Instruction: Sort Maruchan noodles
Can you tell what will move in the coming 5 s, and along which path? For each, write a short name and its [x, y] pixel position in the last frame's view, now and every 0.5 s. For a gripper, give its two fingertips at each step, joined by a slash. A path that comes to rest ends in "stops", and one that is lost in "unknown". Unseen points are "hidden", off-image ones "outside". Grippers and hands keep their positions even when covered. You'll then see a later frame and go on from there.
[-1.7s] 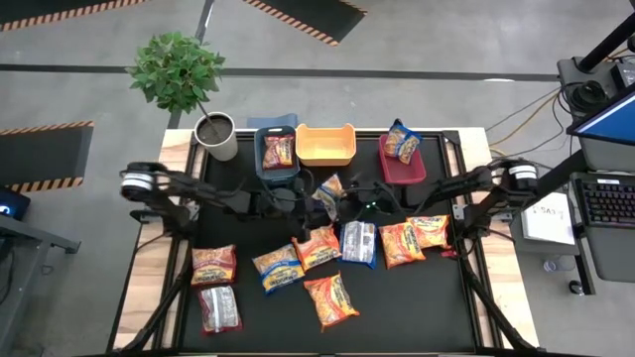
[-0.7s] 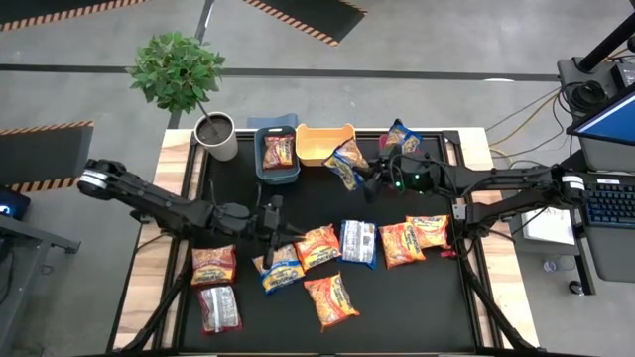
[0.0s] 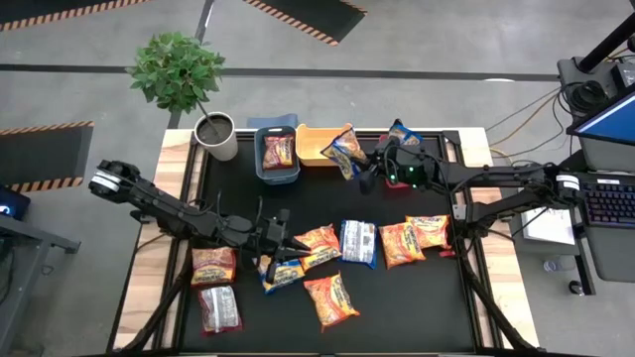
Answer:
blue Maruchan noodle packet: [346, 153] [352, 150] [357, 148] [364, 147] [375, 160] [369, 179] [351, 188] [331, 194] [332, 195] [332, 197] [330, 210]
left gripper: [310, 255]/[312, 249] [310, 255]/[312, 249] [310, 255]/[312, 249] [311, 253]/[312, 247] [317, 238]/[320, 230] [329, 221]/[331, 207] [333, 213]/[333, 192] [335, 208]/[328, 182] [334, 206]/[327, 187] [332, 207]/[330, 200] [332, 219]/[331, 213]
right gripper: [351, 161]/[354, 156] [357, 158]/[360, 153] [363, 155]/[365, 150] [370, 154]/[372, 149] [380, 168]/[382, 163] [378, 188]/[380, 183] [361, 200]/[362, 195] [342, 209]/[343, 203] [342, 209]/[343, 202] [344, 211]/[348, 190] [358, 203]/[360, 178]

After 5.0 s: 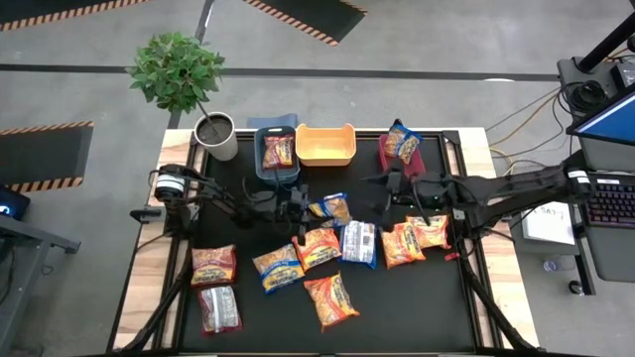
blue Maruchan noodle packet: [330, 210] [337, 214] [339, 214] [339, 214] [340, 213] [356, 192] [375, 165] [391, 150] [397, 148] stops
right gripper: [358, 203]/[360, 178] [361, 211]/[360, 186] [348, 218]/[344, 195] [342, 218]/[338, 203] [343, 213]/[340, 206] [358, 192]/[356, 186] [376, 167]/[375, 161] [390, 154]/[390, 148] [395, 154]/[395, 148] [393, 156]/[393, 149] [388, 158]/[388, 150]

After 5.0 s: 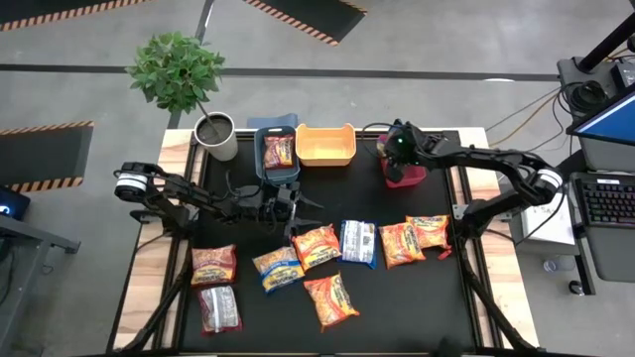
orange Maruchan noodle packet: [316, 247] [316, 247] [316, 247] [316, 247] [316, 247] [316, 247] [317, 246] [315, 238] [308, 222] stops
left gripper: [321, 222]/[324, 207] [321, 228]/[324, 213] [321, 233]/[324, 218] [321, 240]/[322, 226] [316, 251]/[318, 234] [310, 261]/[315, 238] [313, 259]/[314, 240] [311, 249]/[309, 238] [301, 233]/[299, 225] [296, 228]/[293, 221] [296, 227]/[293, 221]
right gripper: [388, 158]/[388, 150] [382, 157]/[384, 145] [377, 157]/[380, 141] [373, 165]/[376, 148] [370, 173]/[372, 155] [369, 178]/[370, 161] [369, 178]/[369, 161] [367, 179]/[367, 164] [361, 184]/[361, 172] [340, 197]/[343, 188] [326, 204]/[326, 193]

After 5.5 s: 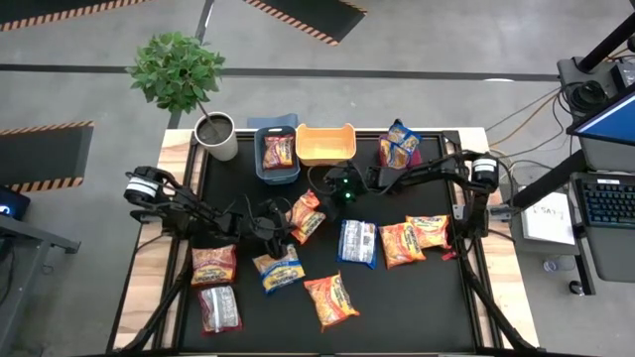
orange Maruchan noodle packet: [305, 216] [303, 216] [303, 215] [302, 215] [302, 215] [302, 215] [301, 212] [307, 185] [346, 125] [347, 139] [346, 141]
left gripper: [296, 227]/[293, 221] [296, 227]/[293, 221] [296, 227]/[293, 221] [296, 227]/[293, 221] [296, 227]/[293, 221] [296, 229]/[292, 218] [295, 229]/[288, 212] [287, 215]/[283, 208] [285, 207]/[282, 204] stops
right gripper: [314, 210]/[310, 195] [310, 211]/[306, 197] [307, 210]/[306, 202] [306, 210]/[306, 204] [305, 209]/[306, 204] [305, 209]/[306, 204] [306, 206]/[307, 201] [314, 178]/[314, 173] [345, 130]/[345, 124] [345, 143]/[345, 137] [344, 146]/[344, 135]

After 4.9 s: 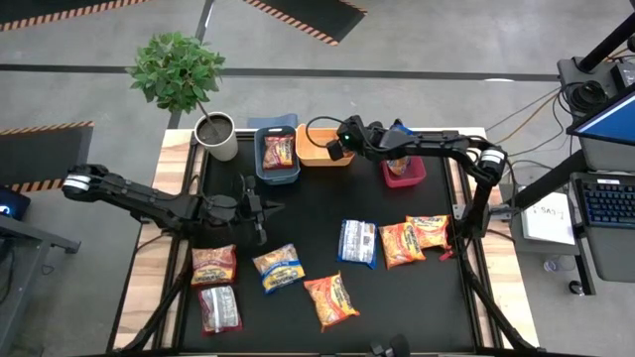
blue Maruchan noodle packet: [279, 268] [279, 268] [279, 268] [279, 268] [279, 268] [279, 268] [279, 267] [279, 266] [287, 251] [296, 235] [302, 223]
left gripper: [285, 207]/[282, 204] [285, 207]/[282, 204] [285, 221]/[285, 215] [275, 261]/[288, 247] [272, 273]/[285, 254] [273, 277]/[279, 253] [276, 277]/[278, 256] [278, 272]/[278, 261] [286, 256]/[286, 246] [293, 241]/[293, 230] [299, 228]/[299, 218]
right gripper: [344, 146]/[344, 137] [343, 148]/[343, 130] [345, 165]/[344, 146] [352, 183]/[350, 165] [357, 184]/[354, 167] [357, 184]/[354, 167] [357, 184]/[354, 167] [357, 184]/[354, 167] [353, 188]/[350, 174] [348, 192]/[346, 181] [341, 197]/[339, 188]

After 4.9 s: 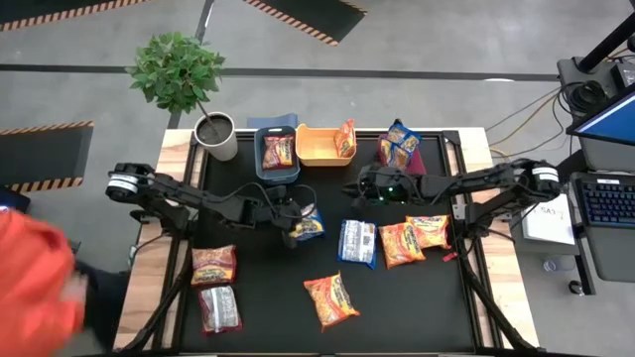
blue Maruchan noodle packet: [303, 223] [301, 222] [299, 222] [298, 222] [297, 221] [299, 219] [301, 217] hidden hidden hidden [409, 160]
left gripper: [300, 228]/[300, 218] [295, 228]/[295, 219] [293, 228]/[292, 219] [292, 227]/[291, 219] [292, 227]/[291, 218] [292, 232]/[288, 216] [292, 234]/[287, 215] [290, 232]/[288, 218] [288, 229]/[289, 220] stops
right gripper: [344, 194]/[342, 186] [330, 206]/[327, 194] [320, 213]/[316, 201] [312, 219]/[308, 208] [304, 224]/[301, 215] [307, 220]/[304, 213] [321, 209]/[319, 203] [352, 188]/[351, 182] [383, 167]/[382, 161] [400, 160]/[399, 154] [405, 163]/[404, 154]

